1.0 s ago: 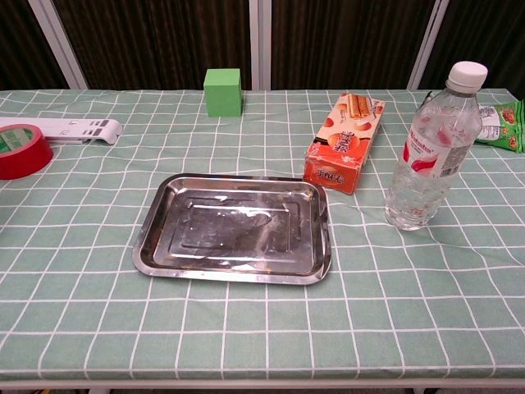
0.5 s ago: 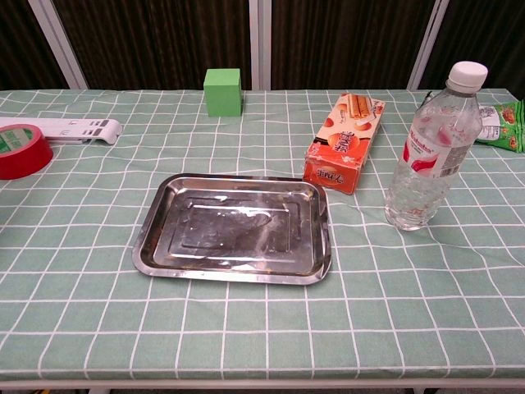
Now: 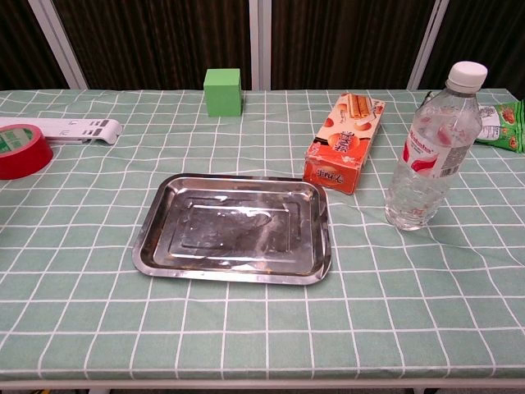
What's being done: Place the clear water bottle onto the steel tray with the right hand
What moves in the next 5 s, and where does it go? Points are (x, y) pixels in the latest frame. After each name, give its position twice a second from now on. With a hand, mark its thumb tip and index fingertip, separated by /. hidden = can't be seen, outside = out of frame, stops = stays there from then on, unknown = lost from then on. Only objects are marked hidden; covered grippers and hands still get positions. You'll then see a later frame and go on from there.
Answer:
clear water bottle: (434, 151) (432, 151) (424, 149) (442, 128) (354, 63) (376, 68) (407, 18) (392, 23) (413, 85) (367, 29) (267, 113)
right robot hand: outside (428, 194)/(433, 142) (397, 179)/(386, 145) (403, 155)/(400, 135) (313, 82)/(326, 56) (336, 88)/(346, 61) (366, 27)/(378, 10) (353, 34)/(363, 12) (370, 101)/(377, 78) (319, 38)/(326, 15) (224, 140)/(234, 112)

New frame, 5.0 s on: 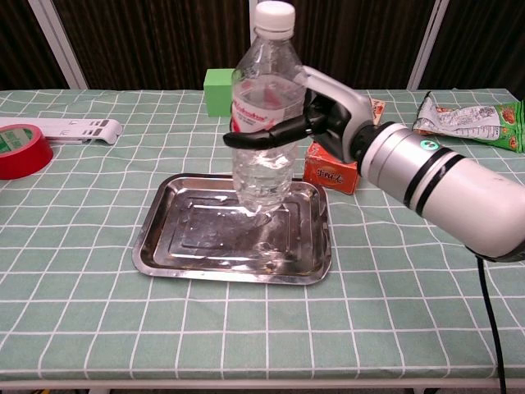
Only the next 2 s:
clear water bottle: (267, 113) (250, 156) (246, 165) stops
right robot hand: (224, 140)/(234, 112) (212, 184)/(225, 149) (227, 205)/(221, 126) outside outside

